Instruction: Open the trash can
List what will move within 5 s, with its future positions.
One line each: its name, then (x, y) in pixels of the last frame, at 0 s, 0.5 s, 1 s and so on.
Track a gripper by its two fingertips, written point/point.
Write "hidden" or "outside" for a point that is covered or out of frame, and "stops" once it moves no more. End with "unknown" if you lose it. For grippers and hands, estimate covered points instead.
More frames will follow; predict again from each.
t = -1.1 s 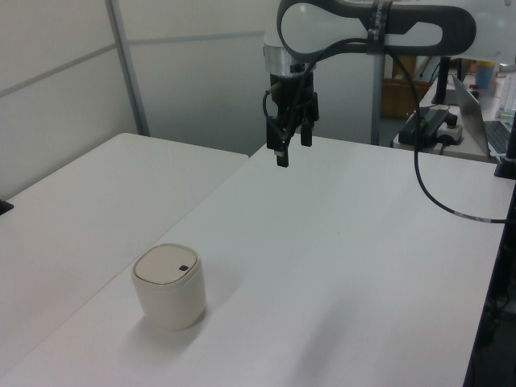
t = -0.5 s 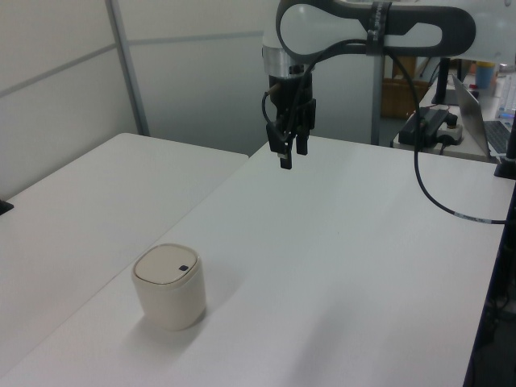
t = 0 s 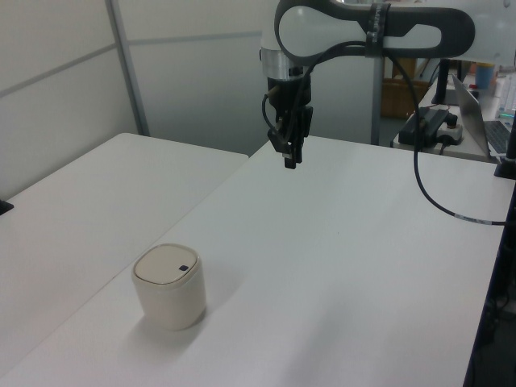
cream trash can lid: (165, 264) (165, 264) (165, 264) (165, 264) (165, 264) (165, 264) (165, 264) (162, 260) (144, 240) stops
gripper: (296, 163)/(291, 168) (294, 166)/(293, 166) (274, 177)/(274, 177) (218, 220)/(217, 220) (187, 239)/(187, 239) (177, 260)/(177, 261) (174, 269)/(174, 269) (171, 263)/(171, 263) (186, 210)/(186, 210) (252, 174)/(252, 174) (288, 167)/(287, 167)

